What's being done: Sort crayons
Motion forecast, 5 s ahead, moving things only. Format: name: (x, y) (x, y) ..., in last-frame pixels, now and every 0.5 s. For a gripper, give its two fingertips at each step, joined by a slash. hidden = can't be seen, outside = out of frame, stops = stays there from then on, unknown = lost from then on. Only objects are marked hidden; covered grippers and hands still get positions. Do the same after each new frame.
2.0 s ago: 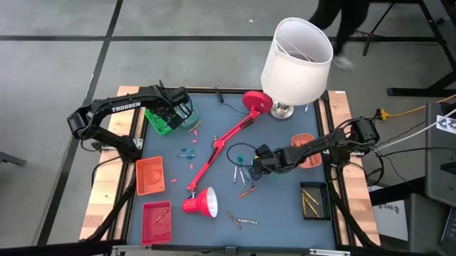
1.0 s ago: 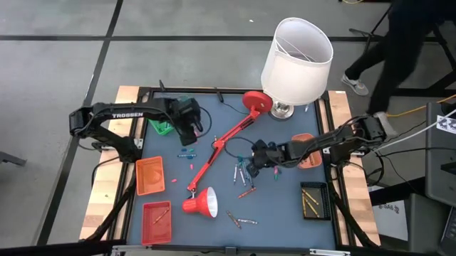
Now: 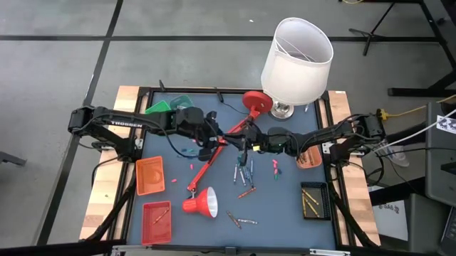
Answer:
brownish orange crayon: (221, 137) (221, 136) (217, 140) (210, 147) hidden hidden hidden (152, 170) stops
red crayon: (247, 193) (247, 193) (247, 193) (247, 193) (247, 193) (247, 193) (247, 193) (247, 193) (243, 193) (239, 193) (232, 188)
robot's left gripper: (229, 138)/(228, 145) (230, 138)/(229, 144) (230, 139)/(230, 139) (208, 153)/(208, 153) (163, 170)/(163, 171) (154, 168)/(154, 169) (158, 167)/(160, 172) (181, 173)/(182, 176) (204, 164)/(205, 168) (211, 163)/(211, 166) (210, 163)/(211, 166)
robot's right gripper: (223, 137)/(224, 135) (224, 134)/(224, 133) (223, 135)/(224, 134) (224, 143)/(225, 136) (232, 158)/(233, 152) (240, 180)/(239, 174) (245, 196)/(243, 189) (246, 195)/(245, 189) (245, 193)/(245, 192) (243, 193)/(242, 192) (224, 190)/(224, 188)

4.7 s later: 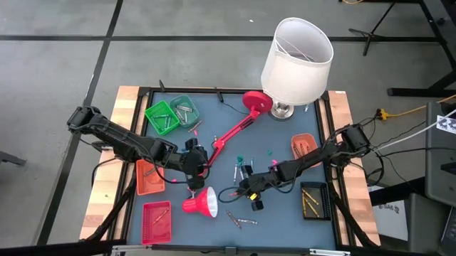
red crayon: (238, 193) (228, 184) (219, 176) (215, 173) (215, 173) (212, 177) (198, 201) (180, 219) hidden hidden hidden
robot's left gripper: (211, 163)/(211, 166) (210, 167)/(210, 170) (212, 172)/(212, 175) (214, 171)/(214, 175) (214, 172)/(214, 174) (214, 173)/(214, 173) (197, 194)/(197, 195) (175, 215)/(175, 215) (150, 218)/(150, 219) (155, 211)/(157, 215) (171, 202)/(172, 209)
robot's right gripper: (237, 193)/(237, 192) (220, 180)/(220, 179) (220, 173)/(220, 172) (216, 172)/(216, 171) (216, 172)/(216, 171) (216, 174)/(216, 172) (222, 185)/(222, 178) (227, 190)/(227, 183) (232, 193)/(231, 186) (250, 211)/(248, 204) (256, 223)/(255, 215)

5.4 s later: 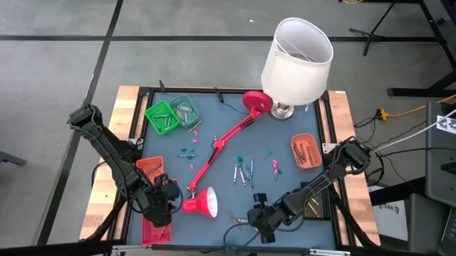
gray crayon: (246, 221) (246, 221) (244, 215) (237, 201) (227, 189) (216, 181) (207, 174) (206, 173) (204, 171) hidden hidden
reddish brown crayon: (234, 220) (232, 222) (226, 227) (221, 230) stops
robot's left gripper: (175, 201)/(176, 207) (180, 198)/(181, 204) (188, 185)/(189, 192) (194, 187)/(194, 195) (199, 182)/(199, 188) (203, 174)/(204, 181) (206, 167)/(207, 174) (206, 172)/(206, 173) (207, 172)/(207, 172) (203, 152)/(203, 152) (192, 118)/(192, 118)
robot's right gripper: (253, 226)/(252, 218) (252, 222)/(251, 217) (249, 215)/(249, 214) (242, 204)/(241, 203) (227, 181)/(227, 181) (215, 173)/(215, 172) (211, 174)/(211, 173) (211, 174)/(211, 173) (210, 176)/(211, 171) (215, 176)/(216, 170) (219, 185)/(220, 179)

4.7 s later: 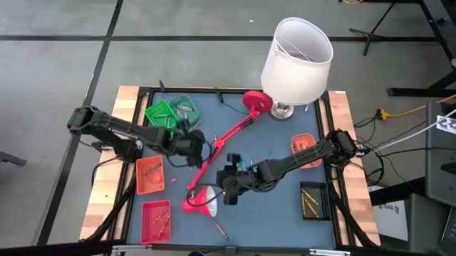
robot's left gripper: (200, 139)/(201, 139) (185, 107)/(185, 108) (181, 105)/(183, 107) (182, 105)/(184, 108) (198, 119)/(199, 122) (204, 134)/(205, 138) (205, 148)/(206, 152) (207, 188)/(206, 193) (208, 225)/(205, 230) (224, 226)/(221, 231) (227, 224)/(224, 228)
robot's right gripper: (218, 181)/(218, 174) (219, 186)/(220, 179) (219, 186)/(220, 179) (220, 189)/(221, 183) (224, 202)/(225, 196) (228, 217)/(230, 211) (227, 226)/(228, 222) (236, 220)/(236, 219) (238, 208)/(238, 207) (240, 206)/(241, 204) (253, 203)/(253, 201)

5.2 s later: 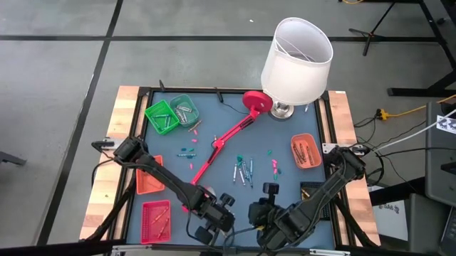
reddish brown crayon: hidden (221, 229) (221, 229) hidden hidden hidden hidden hidden (273, 198) (283, 171) (286, 167)
robot's left gripper: (225, 222)/(223, 227) (226, 219)/(223, 223) (217, 221)/(213, 225) (220, 227)/(217, 231) (221, 226)/(219, 229) (222, 227)/(221, 227) (226, 225)/(225, 226) (246, 214)/(246, 214) (274, 194)/(273, 194) (282, 169)/(282, 170) (289, 153)/(289, 153)
robot's right gripper: (254, 204)/(254, 202) (254, 204)/(254, 202) (254, 204)/(254, 202) (253, 205)/(253, 203) (253, 205)/(253, 203) (253, 205)/(253, 203) (260, 199)/(260, 197) (269, 193)/(269, 191) (275, 178)/(276, 176) (301, 136)/(301, 135) (300, 144)/(300, 143)

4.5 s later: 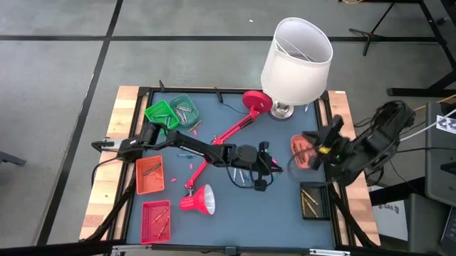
reddish brown crayon: (283, 171) (286, 167) (289, 163) (291, 161) (291, 162) (291, 163) (291, 164) (290, 164) (289, 165) (289, 165) (289, 160)
robot's left gripper: (282, 169)/(282, 170) (289, 153)/(289, 153) (291, 156)/(291, 156) (291, 159)/(291, 160) (291, 160)/(291, 160) (290, 163)/(290, 163) (290, 163)/(290, 163) (290, 164)/(290, 164) (290, 163)/(290, 163) stops
robot's right gripper: (301, 136)/(301, 135) (300, 144)/(300, 143) (292, 157)/(292, 156) (293, 166)/(293, 165) (292, 166)/(292, 165) (292, 169)/(292, 162) (292, 168)/(291, 159) (290, 168)/(289, 159) (286, 168)/(286, 163) (286, 166)/(286, 164) (286, 164)/(286, 161)

